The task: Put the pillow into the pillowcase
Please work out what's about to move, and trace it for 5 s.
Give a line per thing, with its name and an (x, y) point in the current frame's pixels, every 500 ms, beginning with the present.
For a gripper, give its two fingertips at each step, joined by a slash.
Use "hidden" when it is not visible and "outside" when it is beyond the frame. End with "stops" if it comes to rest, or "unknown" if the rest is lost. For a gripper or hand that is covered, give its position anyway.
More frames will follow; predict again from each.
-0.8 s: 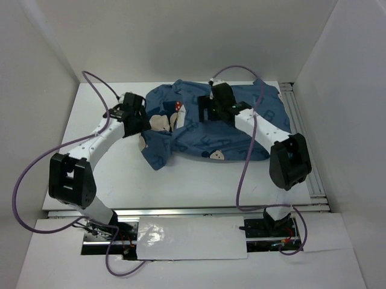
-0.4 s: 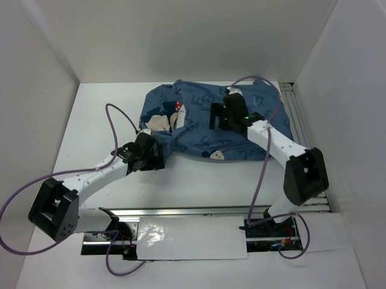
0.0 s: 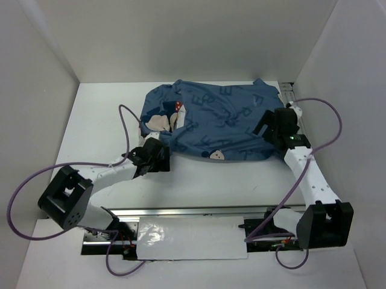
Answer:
blue cartoon-print pillowcase: (213, 122) (214, 122) (215, 121) (204, 113) (198, 109) (193, 106) (192, 105) (192, 106) (198, 86) (238, 75) (231, 73)
robot's left gripper: (149, 166)/(167, 166) (163, 153)/(163, 153) (129, 147)/(129, 147) (123, 150)/(123, 150) (111, 148)/(111, 148) (108, 147)/(108, 147) (110, 149)/(110, 149) (110, 149)/(110, 149) (109, 145)/(109, 145) (110, 119)/(110, 119) (116, 121)/(116, 121)
robot's right gripper: (258, 129)/(276, 140) (269, 135)/(287, 147) (268, 143)/(285, 155) (237, 133)/(253, 138) (215, 121)/(233, 124) (261, 132)/(280, 139) (246, 139)/(264, 144) (250, 137)/(252, 137) (255, 95)/(255, 95) outside outside

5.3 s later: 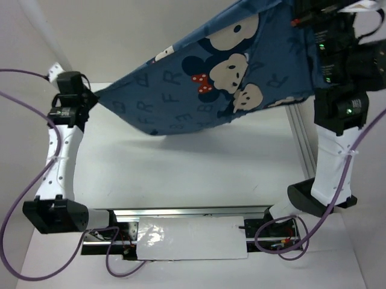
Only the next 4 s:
blue cartoon-print pillowcase: (224, 72) (242, 86) (190, 141) (192, 145) (195, 142) stops
robot's left gripper: (91, 96)/(91, 96) (20, 75)/(20, 75) (51, 84)/(51, 84) (107, 94)/(107, 94) (104, 95)/(118, 88) (89, 96)/(105, 86) (107, 129)/(125, 120) (108, 135)/(126, 125) (109, 136)/(128, 126)
robot's right gripper: outside outside (292, 45)/(292, 45) (263, 97)/(263, 97) (262, 78)/(277, 85) (272, 65)/(289, 72) (262, 97)/(263, 97) (249, 88)/(256, 93) (263, 68)/(278, 78)

